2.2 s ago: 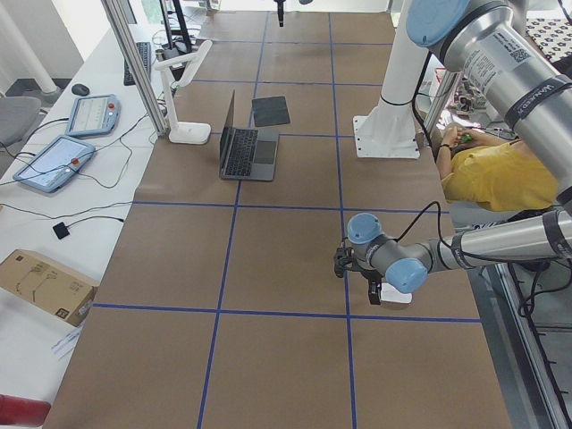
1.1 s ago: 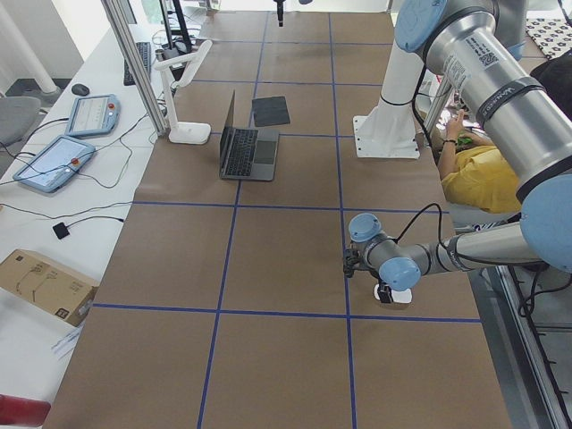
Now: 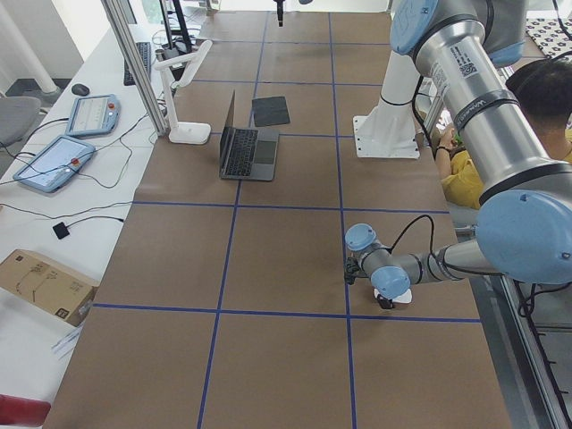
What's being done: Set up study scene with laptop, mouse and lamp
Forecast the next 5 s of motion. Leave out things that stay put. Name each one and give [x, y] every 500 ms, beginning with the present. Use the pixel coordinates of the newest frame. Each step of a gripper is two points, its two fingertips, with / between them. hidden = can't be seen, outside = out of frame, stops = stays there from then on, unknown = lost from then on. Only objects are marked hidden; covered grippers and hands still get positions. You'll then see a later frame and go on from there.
white computer mouse: [393, 294] [393, 296] hidden hidden hidden hidden [341, 162] [319, 135] [297, 107] [287, 106] [277, 106]
robot's left gripper: [391, 306]/[394, 284] [393, 303]/[395, 288] [393, 297]/[394, 281] [394, 261]/[394, 246] [390, 232]/[389, 216] [368, 201]/[367, 187] [340, 166]/[338, 154] [316, 134]/[314, 123] [298, 115]/[297, 106] [282, 105]/[281, 97] [272, 109]/[270, 101]
robot's right gripper: [281, 27]/[281, 19] [281, 27]/[281, 19] [280, 27]/[280, 19] [280, 27]/[280, 19] [281, 27]/[281, 18] [281, 26]/[281, 18] [281, 26]/[281, 17] [285, 19]/[285, 10] [291, 16]/[290, 8] stops

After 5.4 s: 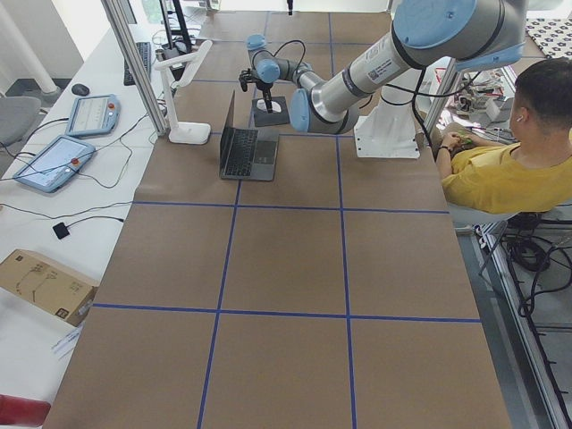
robot's left gripper: [271, 113]/[270, 105] [276, 114]/[275, 105] [275, 112]/[274, 100] [273, 118]/[273, 103] [265, 137]/[269, 121] [243, 179]/[254, 161] [247, 257]/[262, 232] [290, 319]/[299, 287] [290, 324]/[299, 291] [281, 319]/[292, 287] [280, 318]/[291, 286]

